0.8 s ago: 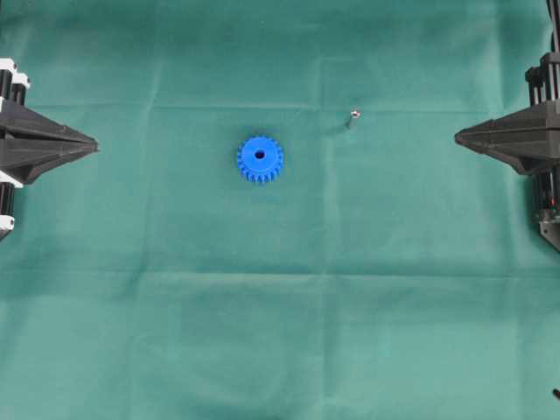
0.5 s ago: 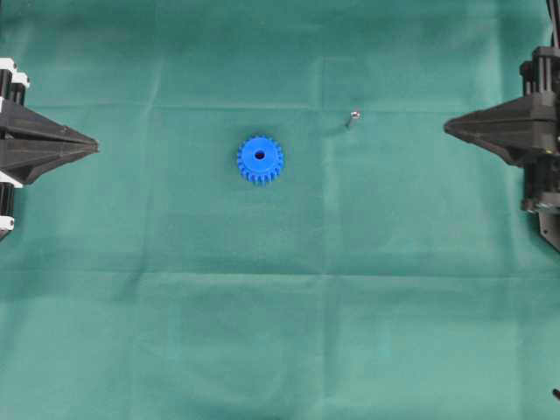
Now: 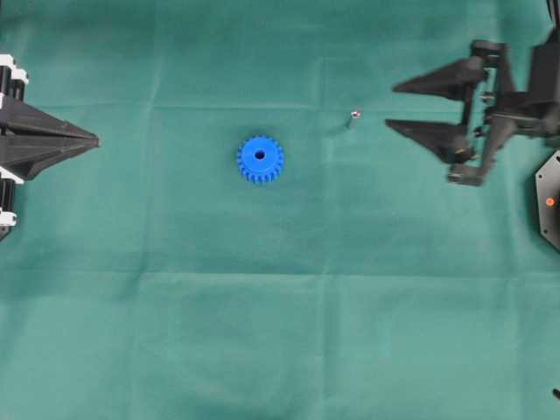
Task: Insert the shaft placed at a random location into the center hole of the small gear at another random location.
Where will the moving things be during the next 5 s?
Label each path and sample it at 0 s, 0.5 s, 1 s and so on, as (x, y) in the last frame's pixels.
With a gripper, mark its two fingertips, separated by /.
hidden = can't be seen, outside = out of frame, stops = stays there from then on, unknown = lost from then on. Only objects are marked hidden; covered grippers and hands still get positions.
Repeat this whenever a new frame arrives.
small metal shaft: (353, 119) (353, 119) (353, 116) (354, 110) (355, 103) (354, 102) (301, 125) (279, 132) (261, 138) (259, 142) (258, 142)
robot's right gripper: (382, 131)/(390, 84) (348, 130)/(360, 87) (341, 129)/(351, 96) (345, 114)/(347, 108) (350, 101)/(352, 94) (349, 98)/(351, 91) (294, 125)/(295, 117) (255, 136)/(256, 128) (252, 140)/(253, 132) (248, 144)/(249, 136) (248, 141)/(249, 133)

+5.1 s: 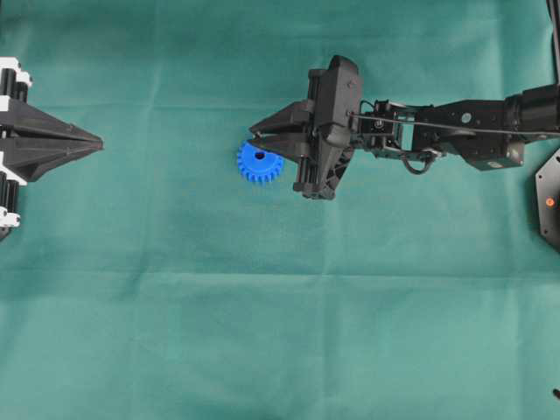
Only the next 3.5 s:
small metal shaft: (258, 142) (259, 144) (259, 145) (257, 142) (257, 144) (259, 148) (260, 152) (261, 155)
robot's right gripper: (248, 142)/(249, 134) (249, 146)/(250, 138) (248, 146)/(249, 138) (246, 140)/(247, 132) (247, 143)/(248, 136) (249, 149)/(250, 142) (250, 153)/(251, 146) (249, 155)/(250, 148)

